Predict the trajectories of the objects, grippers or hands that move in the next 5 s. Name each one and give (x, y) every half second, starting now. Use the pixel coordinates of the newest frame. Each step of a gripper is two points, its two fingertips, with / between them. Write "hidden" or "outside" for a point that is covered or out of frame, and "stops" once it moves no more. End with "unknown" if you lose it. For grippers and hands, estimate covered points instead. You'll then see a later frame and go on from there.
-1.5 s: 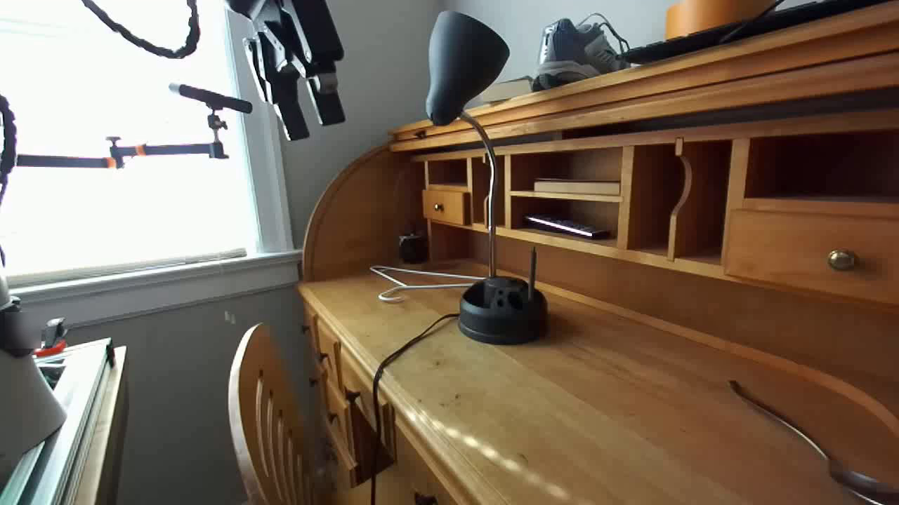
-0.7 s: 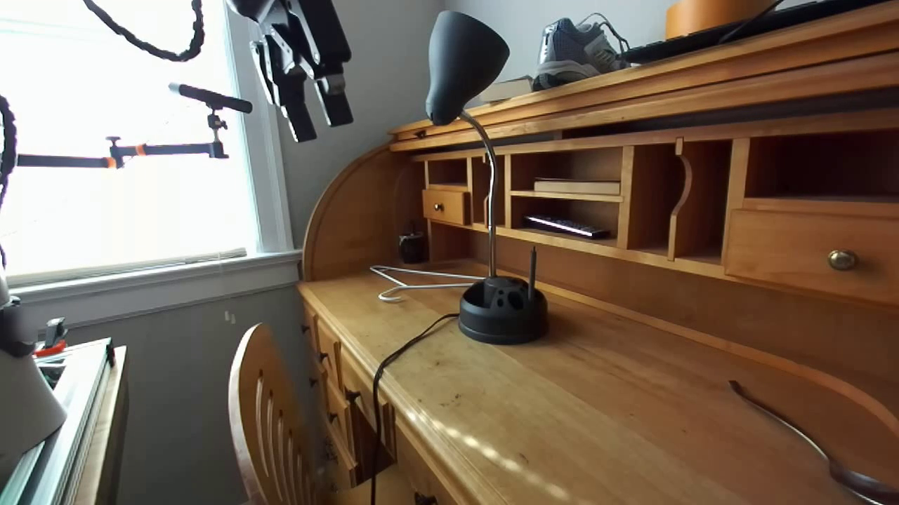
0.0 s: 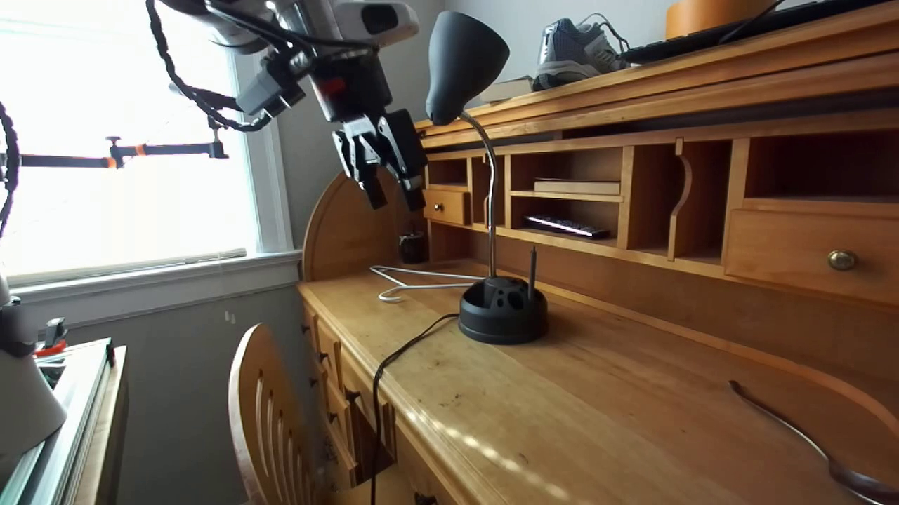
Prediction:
gripper: (418, 210)/(381, 209) (438, 255)/(409, 244) (438, 271)/(413, 256) (438, 283)/(423, 263) (448, 285)/(443, 259) (455, 303)/(451, 275) (469, 320)/(464, 290) (485, 332)/(479, 303) (493, 342)/(488, 317) (502, 335)/(500, 328) (511, 348)/(510, 342)

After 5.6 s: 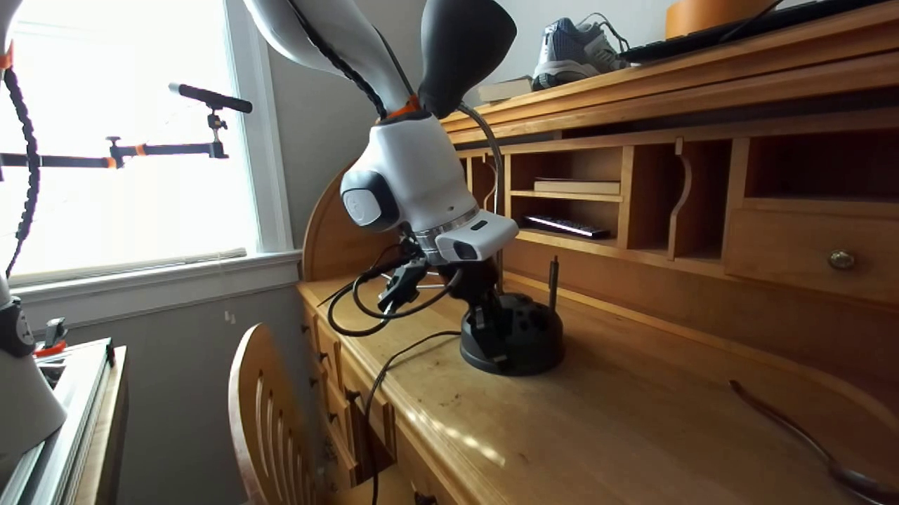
gripper: (509, 368)/(507, 349) (506, 352)/(501, 318) (525, 316)/(512, 287) (535, 301)/(517, 275) (538, 303)/(507, 282) (492, 308)/(450, 289) (510, 304)/(449, 297) (526, 304)/(460, 299) (545, 286)/(475, 282) (556, 290)/(482, 288) (542, 304)/(469, 301)

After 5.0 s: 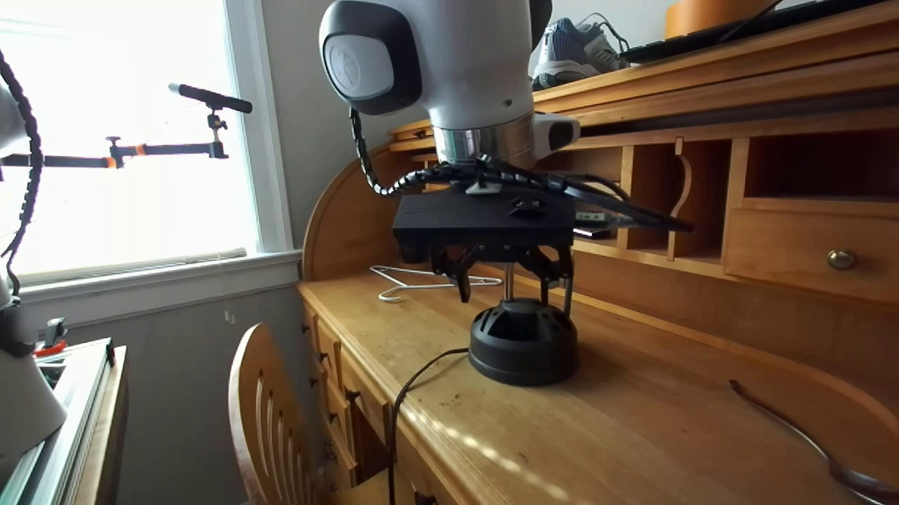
black gooseneck desk lamp: (513, 184) (513, 182) (513, 182) (518, 182) (536, 180) stops
gripper: (542, 304)/(469, 301) (524, 316)/(457, 307) (492, 388)/(431, 368) (528, 365)/(468, 348) (545, 354)/(486, 337) (515, 370)/(459, 351) (490, 344)/(434, 330) (471, 323)/(412, 314) (489, 247)/(428, 250) (487, 209)/(430, 219) (510, 197)/(456, 215)

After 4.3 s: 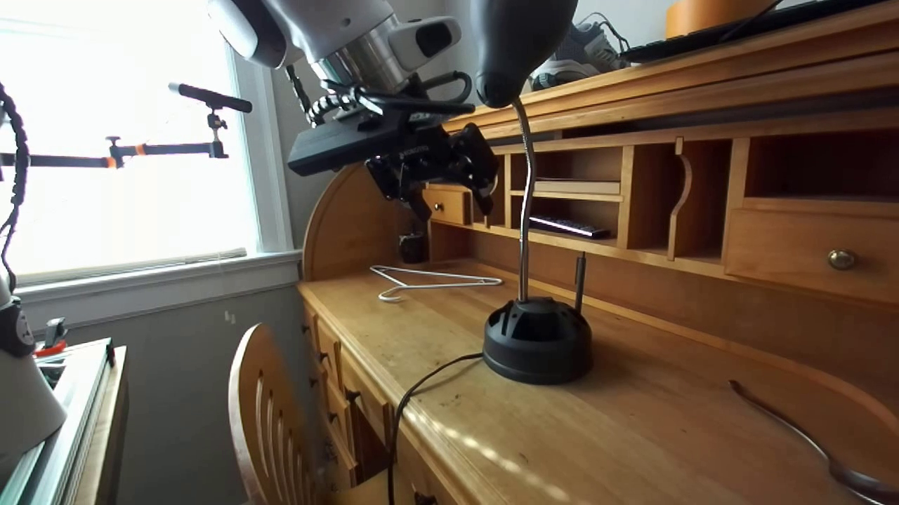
gripper: (488, 213)/(429, 221) (500, 196)/(445, 212) (523, 222)/(471, 236) (545, 212)/(494, 226) (545, 218)/(501, 230) (535, 226)/(520, 230) (530, 226)/(517, 230) (494, 271)/(481, 275) (479, 291)/(468, 294) (506, 251)/(471, 263) (516, 229)/(464, 244)

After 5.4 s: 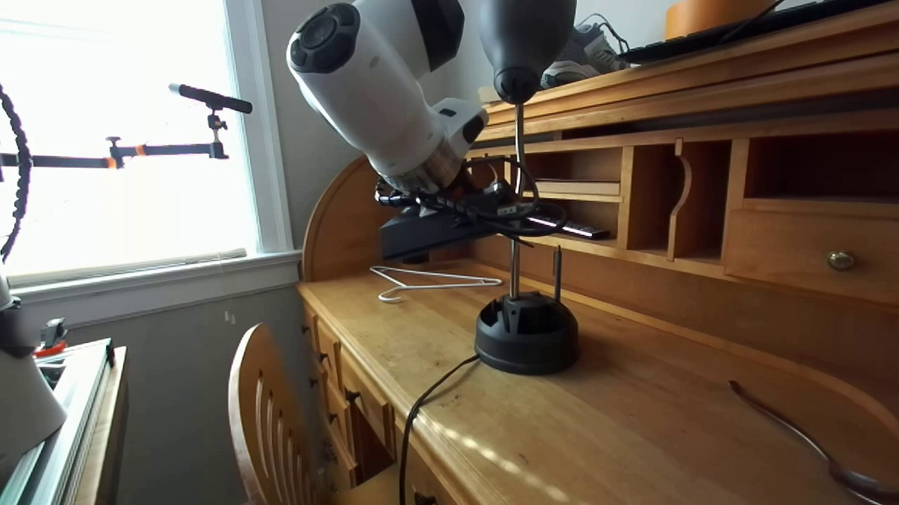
gripper: (508, 232)/(456, 245) (482, 252)/(424, 266) (453, 293)/(385, 314) (444, 304)/(378, 333) (446, 299)/(385, 328) (442, 302)/(383, 332) (431, 295)/(393, 328) (429, 272)/(417, 300) (442, 243)/(443, 267) (488, 208)/(499, 231) (482, 230)/(498, 253)

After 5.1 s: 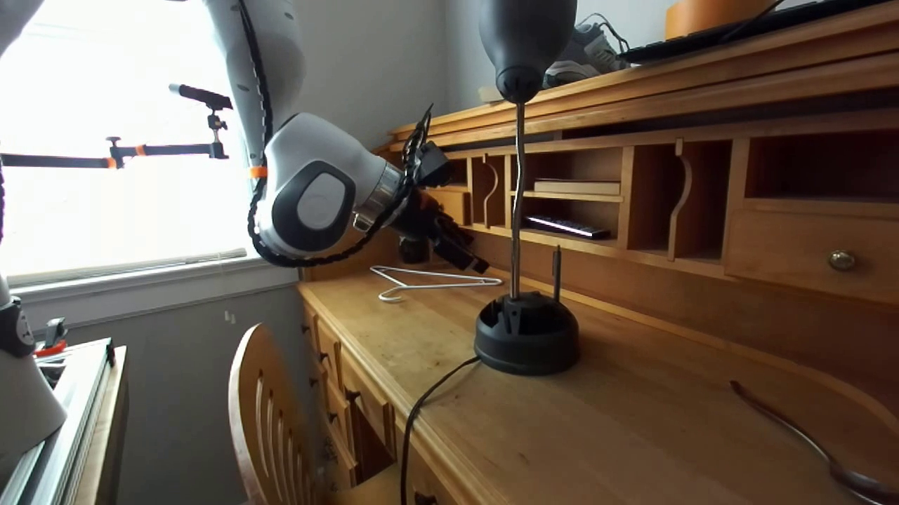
black gooseneck desk lamp: (524, 177) (524, 177) (524, 177) (524, 177) (524, 177) (524, 177) (527, 177) (541, 178) (550, 179) stops
gripper: (469, 244)/(483, 268) (454, 262)/(465, 288) (457, 266)/(468, 296) (469, 267)/(476, 302) (477, 286)/(473, 325) (486, 302)/(470, 341) (488, 302)/(464, 337) (496, 309)/(468, 344) (508, 324)/(474, 360) (530, 330)/(492, 370) (490, 324)/(459, 360)

